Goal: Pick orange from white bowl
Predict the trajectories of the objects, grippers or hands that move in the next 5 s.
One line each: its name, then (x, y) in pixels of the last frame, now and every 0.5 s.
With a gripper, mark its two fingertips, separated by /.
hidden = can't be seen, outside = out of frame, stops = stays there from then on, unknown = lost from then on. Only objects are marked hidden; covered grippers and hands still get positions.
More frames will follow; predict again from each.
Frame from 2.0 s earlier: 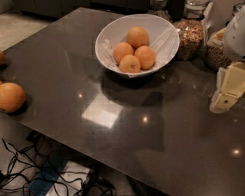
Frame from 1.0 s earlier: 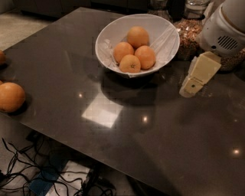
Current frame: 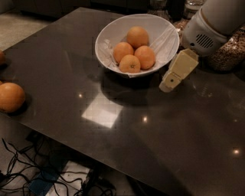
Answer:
robot gripper: (163, 90)/(165, 82) (150, 83)/(152, 76) (141, 76)/(144, 70) (135, 69)/(138, 64) (128, 64)/(132, 59) (125, 63)/(129, 58) (117, 62)/(121, 57) (111, 60)/(116, 56) (105, 61)/(120, 55) (101, 63)/(131, 53) (101, 64)/(144, 53)

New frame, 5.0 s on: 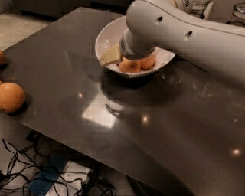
robot gripper: (101, 64)/(144, 53) (103, 64)/(147, 55) (104, 64)/(150, 56) (112, 60)/(148, 53) (109, 54)/(150, 48) (108, 54)/(152, 49) (107, 55)/(154, 50) (116, 58)/(149, 52) (124, 62)/(140, 56) (123, 62)/(140, 56) (118, 63)/(144, 56)

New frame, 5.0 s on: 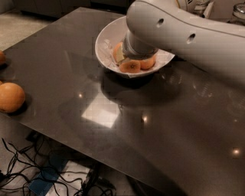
robot gripper: (118, 63)/(144, 56) (106, 67)/(151, 58) (106, 69)/(147, 60) (109, 65)/(148, 58) (107, 59)/(151, 52) (104, 55)/(152, 50) (108, 56)/(149, 50) (114, 59)/(142, 52) (114, 62)/(142, 55) (115, 65)/(141, 57) (116, 66)/(140, 59)

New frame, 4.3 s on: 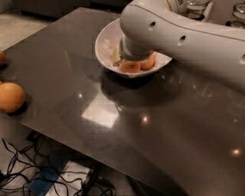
orange: (130, 65) (130, 65) (130, 65) (131, 65) (131, 65) (130, 65) (131, 62) (133, 59) (137, 54) (140, 49) (144, 47)
robot gripper: (114, 65)/(141, 57) (116, 66)/(141, 58) (117, 67)/(140, 59) (118, 68)/(140, 60) (119, 68)/(139, 60) (118, 67)/(139, 60) (119, 65)/(139, 57) (122, 61)/(141, 54) (127, 58)/(142, 48) (131, 55)/(142, 44) (135, 57)/(141, 41)

